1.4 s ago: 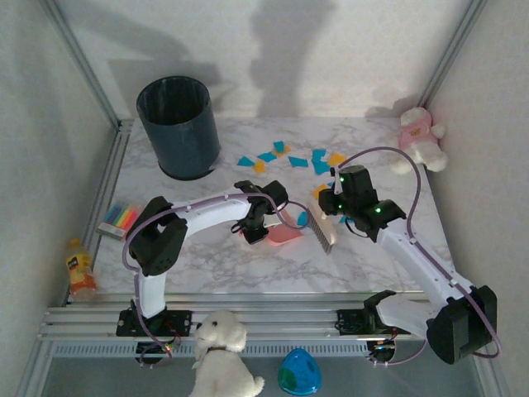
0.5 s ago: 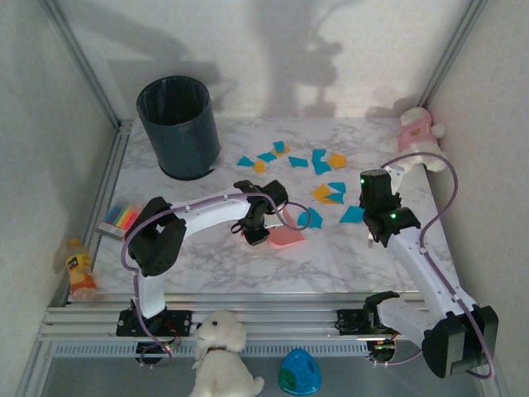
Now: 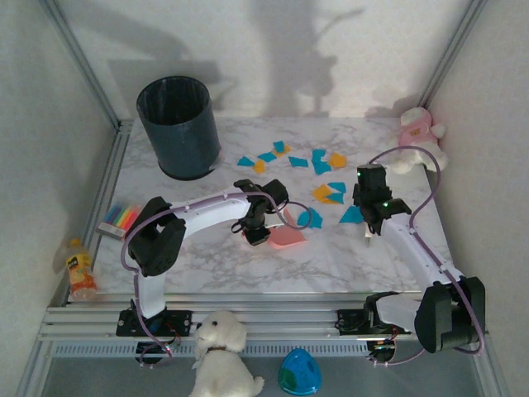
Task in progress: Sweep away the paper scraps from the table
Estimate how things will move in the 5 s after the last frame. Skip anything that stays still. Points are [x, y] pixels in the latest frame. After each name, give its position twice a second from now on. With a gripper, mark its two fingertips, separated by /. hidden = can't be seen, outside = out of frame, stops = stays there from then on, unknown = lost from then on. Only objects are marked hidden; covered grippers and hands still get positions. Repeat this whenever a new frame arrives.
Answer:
beige hand brush: [367, 219] [353, 220] [340, 221] [327, 222] [317, 221] [322, 217] [330, 209] [323, 210] [314, 211] [306, 212] [305, 210]
blue paper scrap: [310, 218] [307, 218] [304, 218] [301, 217] [297, 215] [294, 213] stops
large blue paper scrap: [353, 215] [340, 219] [327, 223] [314, 226] [301, 227] [303, 228] [303, 228] [303, 228] [303, 228] [297, 230] [292, 231]
robot's right gripper: [368, 190]/[375, 191] [352, 191]/[359, 191] [334, 192]/[341, 192] [321, 192]/[328, 191] [312, 192]/[318, 191] [319, 188]/[326, 187] [328, 179]/[335, 179] [324, 184]/[330, 184] [308, 185]/[315, 184] stops

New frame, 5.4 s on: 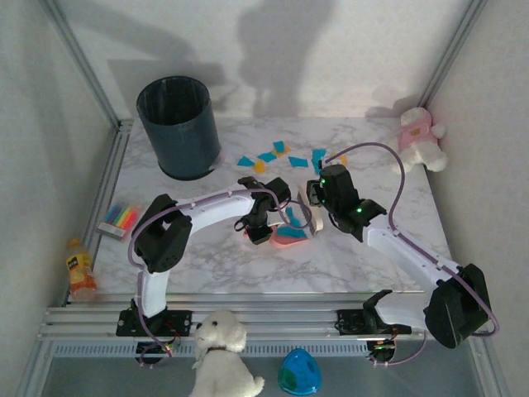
beige hand brush: [310, 211] [308, 215] [308, 210] [325, 200] [339, 188] [337, 183] [335, 197] [335, 203] [344, 210] [346, 212] [337, 213]
orange paper scrap: hidden hidden hidden [323, 194] [323, 194] [323, 194] [320, 198] [313, 218] [310, 227] stops
blue paper scrap: hidden hidden hidden [335, 198] [335, 198] [335, 198] hidden [325, 227] stops
triangular blue paper scrap: hidden hidden hidden hidden hidden hidden [340, 189] [330, 201] [326, 206] [326, 206] [322, 206]
robot's right gripper: [312, 184]/[319, 184] [308, 188]/[314, 188] [306, 186]/[312, 186] [331, 175]/[338, 175] [344, 159]/[351, 160] [339, 157]/[346, 157] [338, 167]/[344, 167] [335, 177]/[341, 178] [349, 173]/[356, 174] [349, 181]/[356, 182] [336, 184]/[342, 185]

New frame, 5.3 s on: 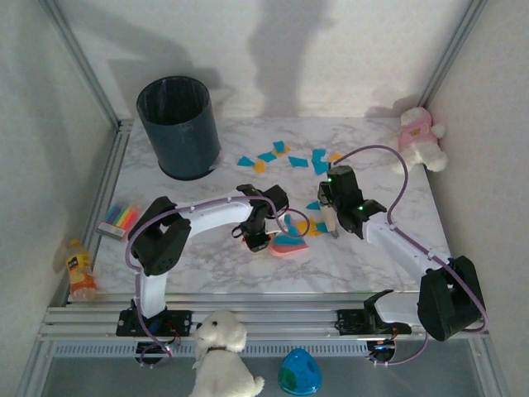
pink dustpan: [281, 234] [283, 232] [284, 231] [284, 231] [284, 230] [285, 229] [285, 228] [280, 209] [271, 177] [263, 146] [241, 108]
beige hand brush: [328, 214] [312, 215] [311, 215] [309, 216] [312, 214] [312, 214] [313, 214] [317, 215] [323, 218] [329, 221] [330, 222]
blue paper scrap: [288, 224] [288, 221] [288, 221] [287, 221] [287, 220] [286, 219] [286, 218] [280, 200] [269, 170] [258, 140] [235, 103]
large blue paper scrap: [288, 239] [289, 236] [288, 235] [287, 234] [287, 233] [287, 231] [287, 229] [281, 210] [271, 181] [260, 151] [237, 117]
orange paper scrap: [308, 227] [300, 225] [298, 224] [296, 224] [296, 223] [296, 221] [296, 220] [289, 202] [278, 172] [267, 143] [245, 110]
blue paper scrap: [323, 227] [309, 231] [305, 230] [301, 229] [299, 229] [298, 228] [296, 227] [290, 209] [281, 179] [272, 150] [247, 119]
triangular blue paper scrap: [315, 206] [298, 208] [297, 209] [295, 210] [294, 210] [293, 208] [292, 207] stops
robot's left gripper: [255, 241]/[258, 247] [258, 238]/[261, 244] [258, 238]/[261, 244] [257, 238]/[260, 243] [258, 237]/[260, 243] [257, 237]/[260, 243] [259, 235]/[262, 241] [259, 228]/[262, 233] [254, 199]/[259, 204] [247, 167]/[253, 170] [228, 137]/[235, 139]
robot's right gripper: [325, 186]/[332, 186] [311, 189]/[318, 189] [306, 191]/[312, 190] [309, 191]/[315, 191] [317, 190]/[324, 190] [309, 193]/[316, 193] [312, 188]/[319, 189] [332, 188]/[339, 189] [337, 191]/[345, 192] [335, 191]/[342, 192] [330, 194]/[338, 194]

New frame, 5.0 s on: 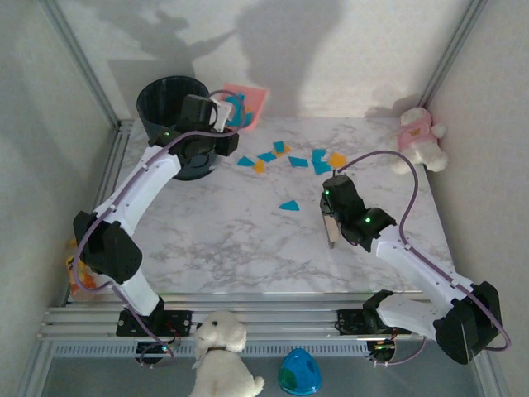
pink dustpan: [241, 108] [209, 88] [194, 77] [192, 74] [191, 74] [189, 77] [186, 79] [181, 78] [185, 76] [195, 73] [222, 91]
blue paper scrap: [235, 103] [204, 85] [190, 76] [188, 75] hidden hidden hidden hidden hidden hidden hidden
large blue paper scrap: [237, 117] [208, 98] [191, 85] [188, 84] hidden hidden hidden hidden hidden hidden hidden
orange paper scrap: [245, 110] [215, 89] [198, 77] hidden hidden hidden hidden hidden hidden hidden hidden
blue paper scrap: [247, 119] [218, 97] [194, 86] hidden hidden hidden hidden hidden hidden hidden hidden
robot's left gripper: [229, 137]/[235, 139] [208, 120]/[214, 120] [199, 109]/[204, 106] [201, 106]/[204, 103] [199, 102]/[201, 97] [201, 105]/[202, 99] [202, 104]/[201, 98] [199, 101]/[197, 95] [197, 99]/[194, 93] [207, 101]/[208, 96] [225, 124]/[231, 121]

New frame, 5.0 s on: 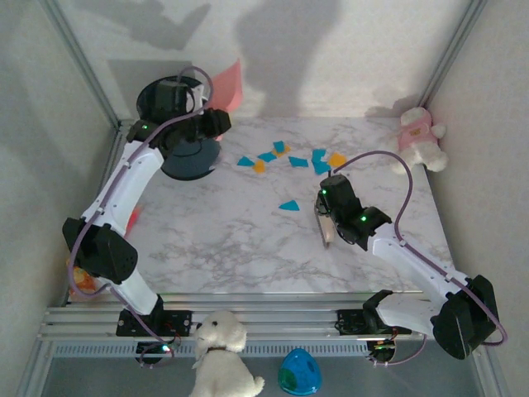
pink dustpan: [222, 91] [252, 136] [244, 144] [241, 147] stops
beige hand brush: [324, 222] [322, 218] [324, 196] [329, 171] [346, 157] [355, 158] [337, 155] [324, 167] [314, 181] [310, 181] [308, 178]
blue paper scrap: [298, 162] [298, 162] [298, 162] [298, 162] [298, 162] [298, 162] [298, 162] [298, 162] [289, 167] stops
blue paper scrap: [318, 155] [318, 155] [318, 155] [318, 155] [318, 155] [318, 155] [318, 155] [312, 165] [295, 184] [291, 188] [291, 188]
blue paper scrap: [321, 167] [321, 167] [321, 167] [321, 167] [321, 167] [321, 167] [321, 167] [314, 173] [298, 193] [295, 197] [295, 197]
orange paper scrap: [336, 160] [336, 160] [336, 160] [336, 160] [336, 160] [336, 160] [333, 161] [323, 172] [309, 192] [306, 196] [306, 197]
robot's left gripper: [226, 124]/[231, 122] [237, 162]/[244, 163] [227, 172]/[233, 174] stops
robot's right gripper: [325, 194]/[332, 195] [327, 191]/[333, 192] [327, 165]/[333, 167] [343, 145]/[348, 148] [363, 133]/[369, 136] [356, 128]/[362, 129] [328, 129]/[334, 128] [309, 149]/[314, 146] [296, 166]/[301, 162] [298, 162]/[303, 158] [286, 146]/[291, 142]

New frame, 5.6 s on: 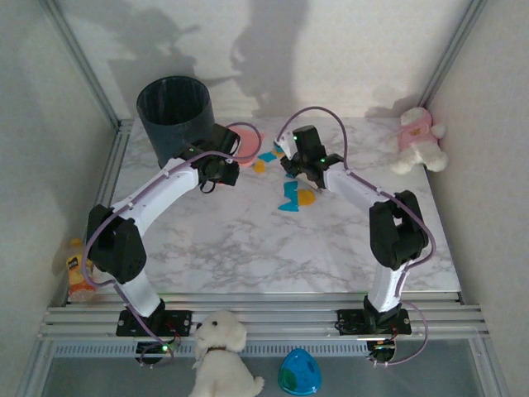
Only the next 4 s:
pink dustpan: [241, 147] [243, 157] [250, 179] [264, 204] [267, 229] [267, 227] [268, 224] [269, 222] [267, 220]
beige hand brush: [305, 175] [311, 189] [317, 188] [323, 187] [322, 189] [318, 194] [313, 197] [305, 201] [301, 206]
triangular blue paper scrap: [288, 207] [288, 211] [288, 211] [288, 211] [288, 211] [288, 211] [288, 211] [283, 214] [276, 215]
blue paper scrap: [291, 172] [297, 187] [298, 187] [298, 187] [298, 187] [297, 187] [295, 187] [286, 191] [278, 197]
blue paper scrap: [291, 188] [291, 192] [290, 193] [290, 193] [290, 193] [290, 193] [290, 193] [283, 197] [276, 200]
blue paper scrap: [295, 198] [295, 201] [294, 201] [294, 201] [294, 201] [294, 201] [294, 201] [287, 204] [280, 207]
orange paper scrap: [306, 197] [307, 201] [307, 201] [307, 201] [307, 201] [307, 201] [305, 201] [298, 206] [287, 212]
robot's left gripper: [225, 171]/[232, 173] [227, 178]/[234, 180] [227, 196]/[232, 200] [237, 215]/[240, 221] [241, 236]/[244, 242] [240, 232]/[243, 238] [241, 232]/[245, 237] [242, 230]/[245, 235] [241, 227]/[244, 232]
robot's right gripper: [286, 159]/[291, 155] [293, 168]/[298, 164] [305, 162]/[311, 159] [319, 158]/[326, 157] [318, 161]/[325, 160] [311, 168]/[317, 167] [302, 172]/[308, 170] [291, 177]/[297, 175] [288, 183]/[294, 180]

